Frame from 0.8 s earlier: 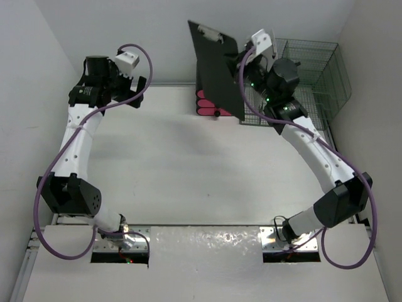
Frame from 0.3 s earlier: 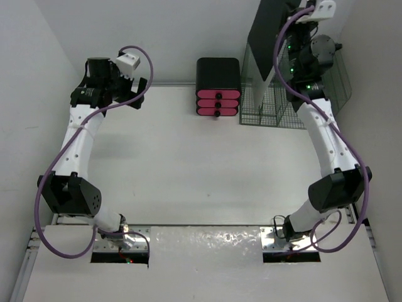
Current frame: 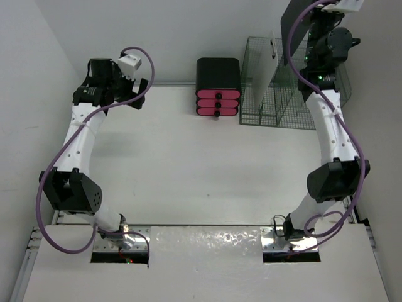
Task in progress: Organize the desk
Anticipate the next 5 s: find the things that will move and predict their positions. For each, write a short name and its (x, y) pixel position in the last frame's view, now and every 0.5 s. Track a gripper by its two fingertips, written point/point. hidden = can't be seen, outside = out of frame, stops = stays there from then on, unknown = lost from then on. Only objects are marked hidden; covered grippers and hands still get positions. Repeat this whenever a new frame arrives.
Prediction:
black clipboard: (300, 21) (295, 33) (288, 45) (285, 48) (294, 54) (286, 59) (274, 59) (273, 59) (274, 57) (275, 59) (274, 66)
white clipboard: (264, 72) (264, 72) (264, 72) (264, 71) (266, 71) (266, 72) (265, 70) (261, 70) (255, 70) (251, 70) (251, 70)
robot's left gripper: (124, 91)/(145, 100) (126, 93)/(146, 102) (126, 94)/(147, 103) (127, 96)/(147, 105) (128, 100)/(148, 109) (129, 100)/(148, 109) (127, 100)/(147, 110) stops
robot's right gripper: outside outside (294, 27)/(294, 27) (290, 37)/(290, 37) (300, 47)/(300, 47) (294, 49)/(294, 49) (274, 49)/(274, 49) (276, 48)/(276, 48) (281, 36)/(281, 36) (278, 46)/(278, 46) (276, 59)/(276, 59)

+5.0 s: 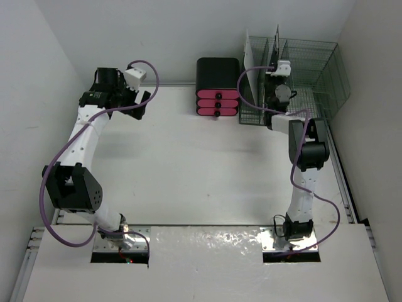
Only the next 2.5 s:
black clipboard: (274, 67) (269, 71) stops
robot's left gripper: (126, 102)/(145, 113) (126, 103)/(146, 113) (127, 107)/(146, 118) (131, 130)/(149, 139) (134, 135)/(152, 143) (135, 135)/(152, 143)
robot's right gripper: (276, 61)/(276, 61) (274, 57)/(296, 59) (283, 65)/(307, 69) (268, 137)/(287, 144) (269, 164)/(289, 170) (269, 163)/(288, 169)

